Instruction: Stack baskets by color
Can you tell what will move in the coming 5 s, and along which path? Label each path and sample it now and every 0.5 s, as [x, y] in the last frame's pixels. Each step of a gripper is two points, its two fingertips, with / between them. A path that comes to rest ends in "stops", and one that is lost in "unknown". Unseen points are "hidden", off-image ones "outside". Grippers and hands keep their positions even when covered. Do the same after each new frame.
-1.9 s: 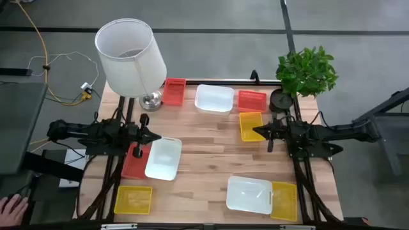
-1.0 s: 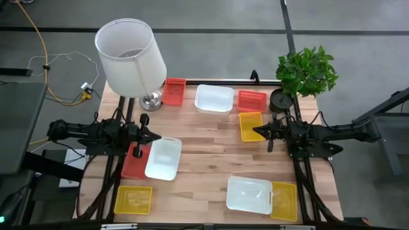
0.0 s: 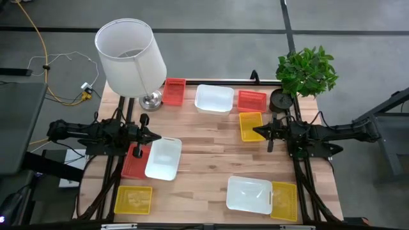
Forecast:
robot's right gripper: [252, 129]/[253, 129] [253, 129]/[253, 129] [252, 129]/[253, 129] [253, 129]/[253, 129] [252, 129]/[253, 129] [254, 122]/[254, 122] [258, 126]/[258, 126] [246, 133]/[249, 127] [258, 122]/[265, 118] [260, 121]/[267, 118] [260, 121]/[262, 120]

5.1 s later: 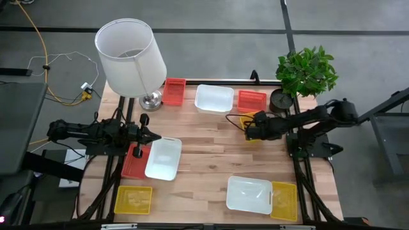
yellow plastic basket: [253, 127] [250, 130] [279, 179] [292, 199] [289, 199] [284, 200] [282, 200] stops
robot's right gripper: [261, 120]/[262, 120] [255, 120]/[255, 120] [271, 166]/[271, 166] [296, 183]/[296, 183] [296, 187]/[296, 187] [296, 188]/[296, 188] [297, 188]/[297, 188] [293, 187]/[293, 187] [288, 185]/[291, 184] [281, 184]/[288, 180] [247, 166]/[252, 160]

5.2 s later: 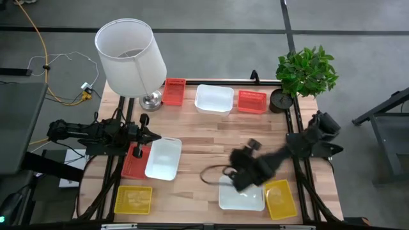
robot's right gripper: [233, 157]/[237, 150] [212, 147]/[214, 140] [218, 139]/[219, 132] [217, 139]/[219, 132] [218, 136]/[220, 129] [220, 128]/[222, 122] [218, 142]/[219, 134] [216, 143]/[217, 136] [215, 147]/[216, 140] [219, 149]/[218, 142] [221, 147]/[220, 140]

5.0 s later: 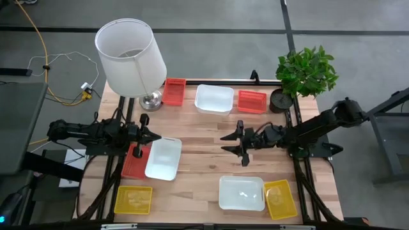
yellow plastic basket: [133, 200] [133, 200] [133, 200] [133, 200] [133, 200] [133, 200] [133, 200] [133, 200] [132, 200] [141, 188] [165, 162]
robot's left gripper: [161, 138]/[161, 138] [161, 138]/[161, 138] [161, 136]/[161, 136] [155, 130]/[155, 130] [166, 130]/[165, 134] [163, 173]/[159, 180] [150, 187]/[147, 195] [141, 184]/[138, 191] [138, 186]/[137, 190] [136, 187]/[136, 188] [174, 135]/[174, 135]
robot's right gripper: [221, 147]/[220, 140] [221, 146]/[220, 139] [221, 147]/[220, 140] [220, 148]/[220, 140] [220, 148]/[220, 141] [220, 148]/[220, 141] [220, 148]/[220, 141] [220, 146]/[220, 139] [220, 146]/[220, 139] [220, 146]/[220, 139] [213, 142]/[215, 135]

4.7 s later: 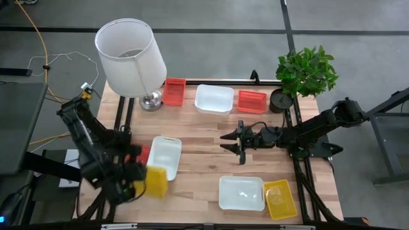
yellow plastic basket: [147, 181] [177, 150] [202, 126] [207, 127] [214, 131] [227, 142] [240, 154] [254, 167] [268, 183] [283, 200] [284, 204]
robot's left gripper: [148, 168]/[148, 168] [187, 124]/[187, 124] [196, 120]/[196, 120] [202, 122]/[202, 122] [204, 125]/[204, 126] [210, 127]/[212, 133] [190, 145]/[192, 154] [179, 160]/[180, 169] [182, 171]/[182, 180] stops
robot's right gripper: [220, 145]/[220, 138] [212, 137]/[215, 130] [218, 138]/[223, 131] [220, 129]/[225, 123] [222, 124]/[223, 123] [230, 117]/[230, 117] [241, 128]/[241, 128] [268, 159]/[268, 159] [288, 184]/[288, 184] [281, 185]/[281, 185] [276, 187]/[276, 187]

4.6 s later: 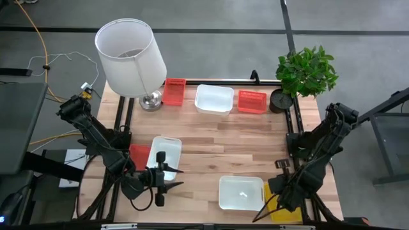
robot's left gripper: [184, 173]/[184, 182] [184, 173]/[184, 182] [184, 173]/[184, 182] [184, 173]/[184, 182] [184, 173]/[184, 182] [184, 173]/[184, 182] [184, 173]/[184, 182] [184, 172]/[184, 181] [185, 162]/[186, 170] [182, 159]/[181, 167] [175, 150]/[175, 158]
robot's right gripper: [279, 185]/[279, 185] [275, 187]/[275, 187] [277, 189]/[277, 189] [277, 189]/[277, 187] [282, 191]/[281, 182] [275, 189]/[275, 188] [274, 185]/[274, 185] [266, 177]/[266, 177] [254, 166]/[254, 166] [232, 160]/[232, 160] [220, 150]/[220, 150]

